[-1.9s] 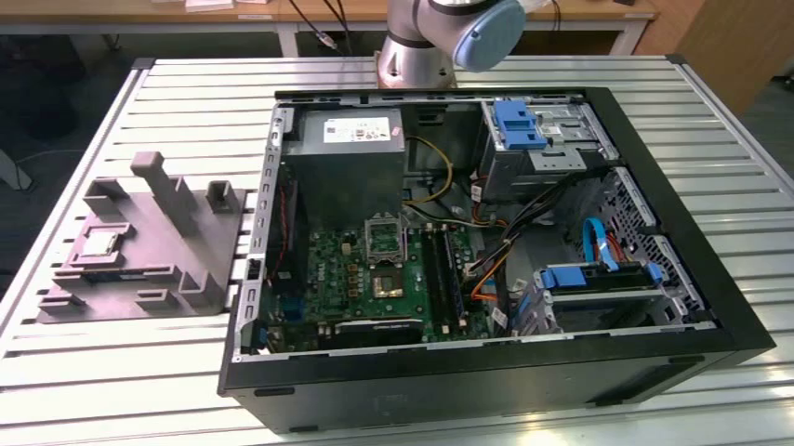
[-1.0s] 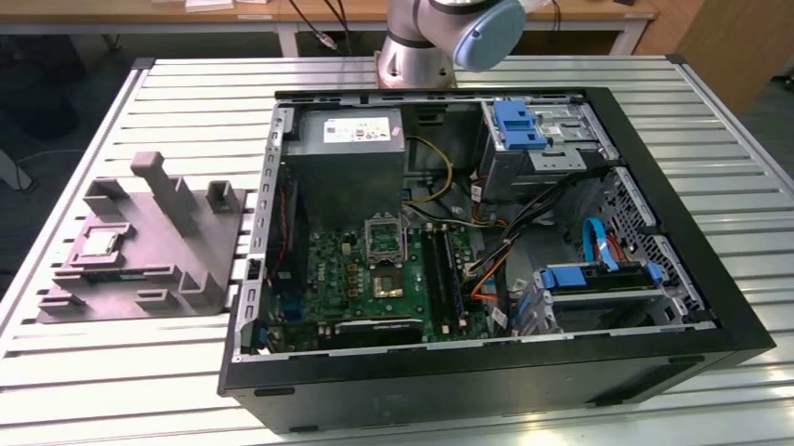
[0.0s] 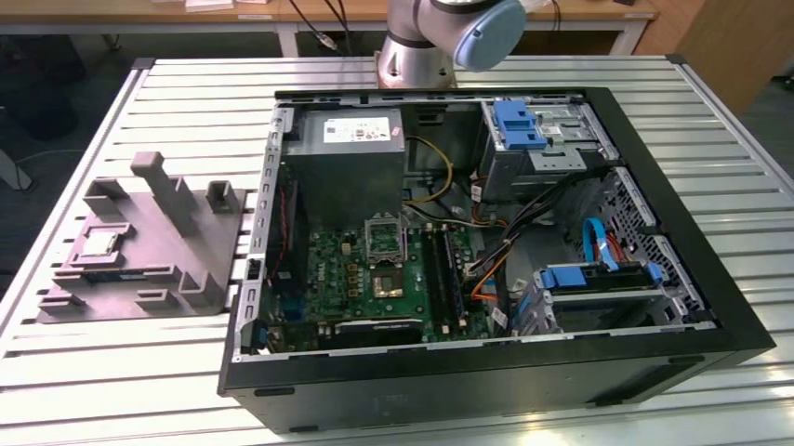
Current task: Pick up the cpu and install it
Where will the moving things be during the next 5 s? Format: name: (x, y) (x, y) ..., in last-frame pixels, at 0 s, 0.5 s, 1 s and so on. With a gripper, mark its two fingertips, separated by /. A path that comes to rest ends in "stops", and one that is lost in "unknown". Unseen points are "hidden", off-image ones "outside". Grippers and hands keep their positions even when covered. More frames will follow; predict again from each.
gripper: (0, 131)/outside (4, 131)/(3, 131) (7, 131)/(7, 131) (2, 131)/(2, 132) outside outside outside (5, 132)/outside (15, 130)/outside (22, 128)/outside (24, 127)/outside

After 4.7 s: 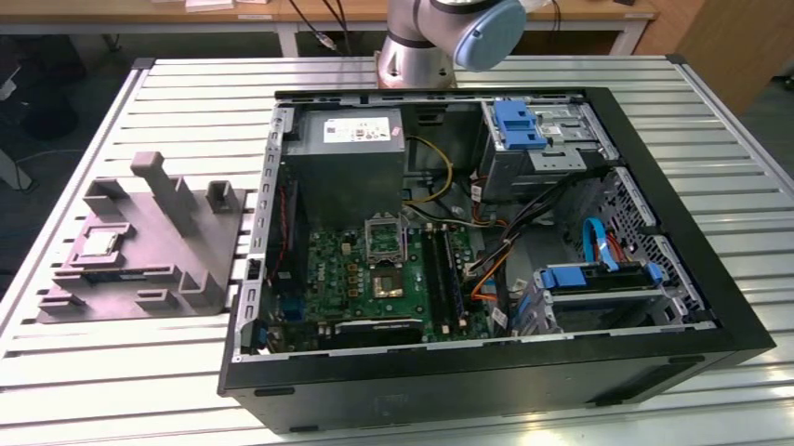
gripper: (23, 128)/outside (24, 127)/outside (23, 127)/outside (23, 127)/outside (23, 127)/outside (24, 127)/outside (25, 130)/outside (26, 135)/outside (32, 141)/outside stops

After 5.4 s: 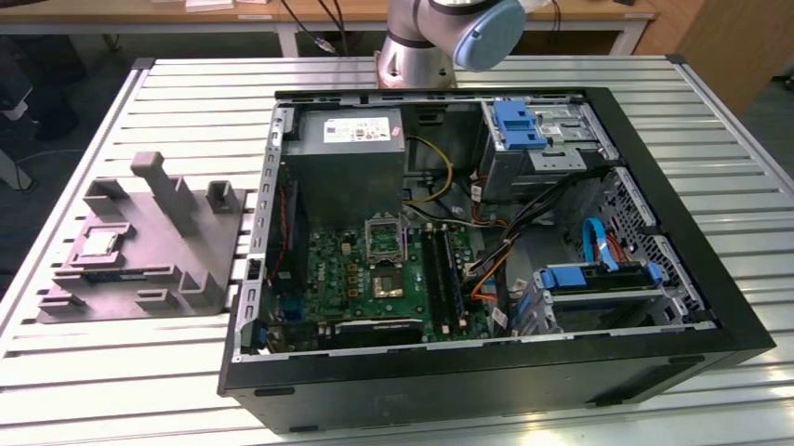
gripper: (34, 145)/outside (37, 147)/outside (40, 151)/outside (46, 156)/outside (49, 158)/outside (49, 158)/outside (50, 158)/outside (52, 159)/outside (55, 163)/outside (58, 166)/(2, 167) (59, 167)/(4, 168)

